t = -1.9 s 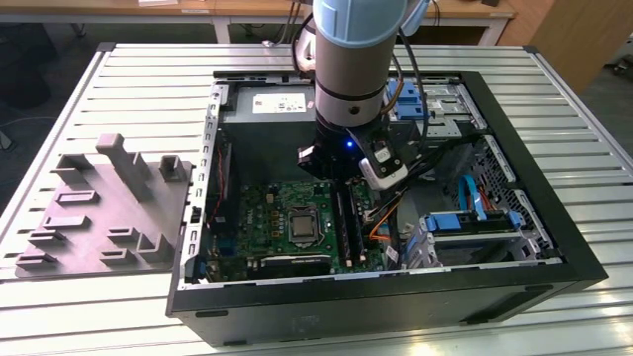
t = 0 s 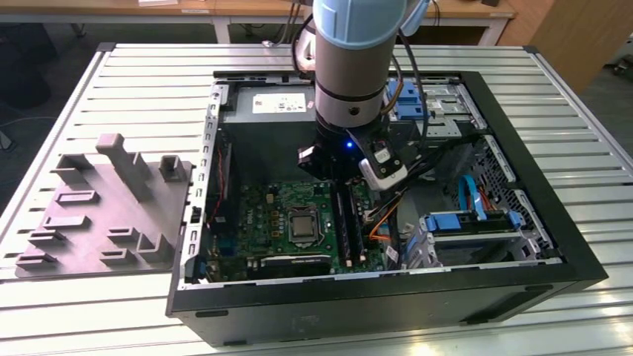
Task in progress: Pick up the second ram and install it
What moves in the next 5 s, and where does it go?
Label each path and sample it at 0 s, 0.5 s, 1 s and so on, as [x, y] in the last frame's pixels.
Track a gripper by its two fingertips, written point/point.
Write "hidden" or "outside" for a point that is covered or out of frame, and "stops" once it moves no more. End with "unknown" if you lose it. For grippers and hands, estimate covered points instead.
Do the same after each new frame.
gripper: [342, 193]/[342, 193] [342, 193]/[342, 193] [342, 193]/[342, 193] [342, 193]/[342, 193] [342, 190]/[342, 190] [343, 187]/[342, 187] [343, 189]/[343, 189] [344, 193]/[343, 194] [344, 199]/[344, 199] [346, 205]/[345, 205] [346, 210]/[346, 210]

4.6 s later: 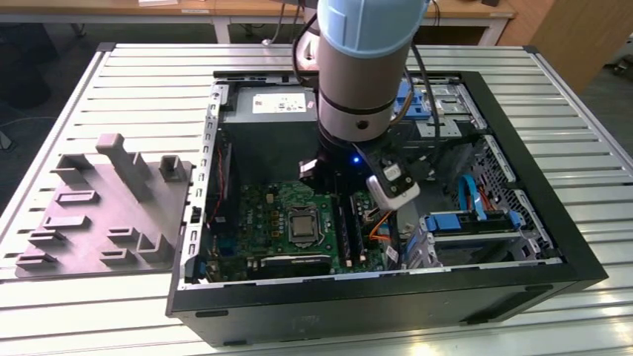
gripper: [346, 206]/[346, 206] [347, 211]/[346, 211] [347, 215]/[347, 215] [348, 220]/[348, 220] [348, 223]/[348, 223] [349, 226]/[349, 226] [349, 229]/[349, 229] [350, 230]/[350, 230] stops

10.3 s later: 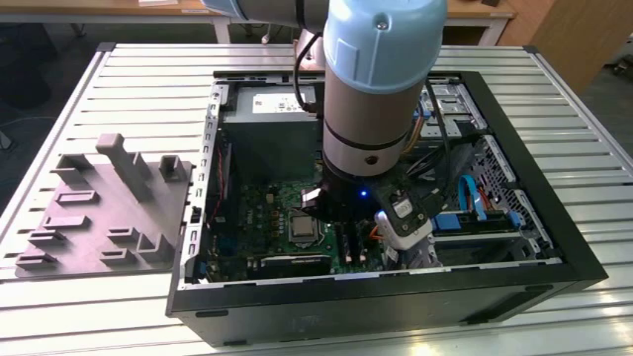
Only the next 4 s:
gripper: [350, 234]/[350, 234] [350, 234]/[350, 234] [350, 234]/[350, 234] [350, 233]/[350, 233] [351, 232]/[351, 232] [350, 229]/[350, 229] [350, 225]/[349, 225] [349, 221]/[349, 221] [348, 216]/[348, 216]

